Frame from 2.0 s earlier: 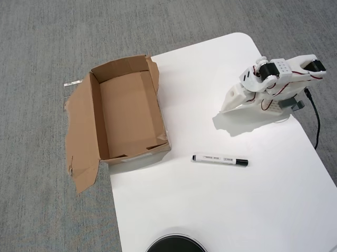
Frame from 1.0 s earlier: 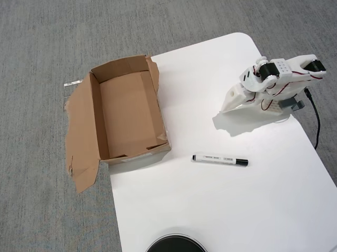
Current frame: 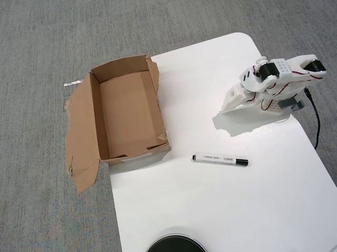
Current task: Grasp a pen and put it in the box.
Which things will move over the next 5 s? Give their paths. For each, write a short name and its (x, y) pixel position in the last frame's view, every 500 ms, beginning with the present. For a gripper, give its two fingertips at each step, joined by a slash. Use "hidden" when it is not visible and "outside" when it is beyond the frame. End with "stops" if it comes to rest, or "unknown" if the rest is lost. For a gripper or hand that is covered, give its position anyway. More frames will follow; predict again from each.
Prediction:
gripper: (223, 110)/(223, 110) (223, 110)/(223, 110) (223, 110)/(223, 110) (223, 110)/(223, 110) (223, 110)/(223, 110) (223, 110)/(223, 110) (219, 104)/(220, 104) (217, 108)/(218, 108) (211, 121)/(212, 121) (212, 126)/(212, 126) (220, 140)/(220, 139)

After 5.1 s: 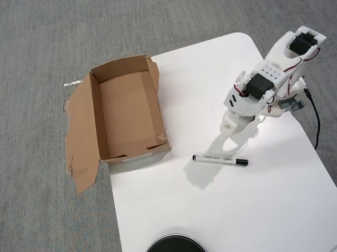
gripper: (224, 143)/(224, 143) (228, 147)/(228, 146) (224, 156)/(224, 156) (221, 162)/(221, 161) (221, 161)/(221, 161) (221, 162)/(220, 153) (223, 163)/(221, 149) (225, 172)/(221, 158) stops

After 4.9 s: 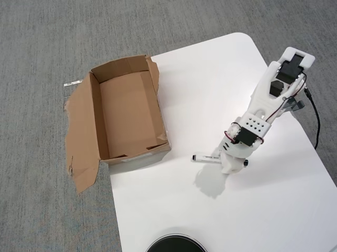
white marker pen with black cap: (220, 161) (220, 161) (221, 168) (220, 168) (218, 166) (216, 167) (188, 150) (166, 138) (144, 125) (122, 112) (129, 124)
gripper: (225, 172)/(222, 158) (225, 172)/(222, 160) (225, 172)/(224, 169) (224, 172)/(224, 170) (220, 172)/(220, 170) (217, 173)/(216, 170) (187, 154)/(186, 151) (166, 134)/(165, 131) (140, 120)/(139, 117) (123, 117)/(123, 114) (127, 125)/(126, 117)

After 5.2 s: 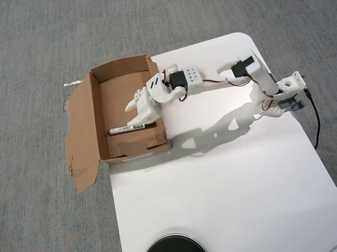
white marker pen with black cap: (132, 128) (130, 111) (129, 98) (130, 106) (130, 116) (131, 121) (130, 117) stops
gripper: (127, 126)/(126, 114) (128, 127)/(125, 113) (124, 121)/(124, 121) (133, 106)/(133, 106) (179, 90)/(179, 90) (201, 84)/(201, 83) (225, 82)/(225, 82) (224, 92)/(224, 92) (217, 100)/(217, 100) (218, 108)/(217, 108) (215, 112)/(215, 112)

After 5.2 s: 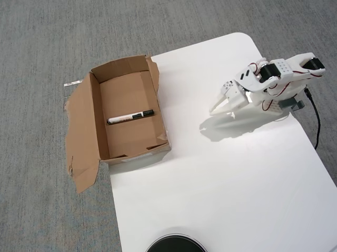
gripper: (208, 113)/(208, 113) (207, 112)/(207, 112) (214, 113)/(214, 113) (219, 113)/(219, 113) (219, 113)/(219, 113) (221, 110)/(221, 110) stops

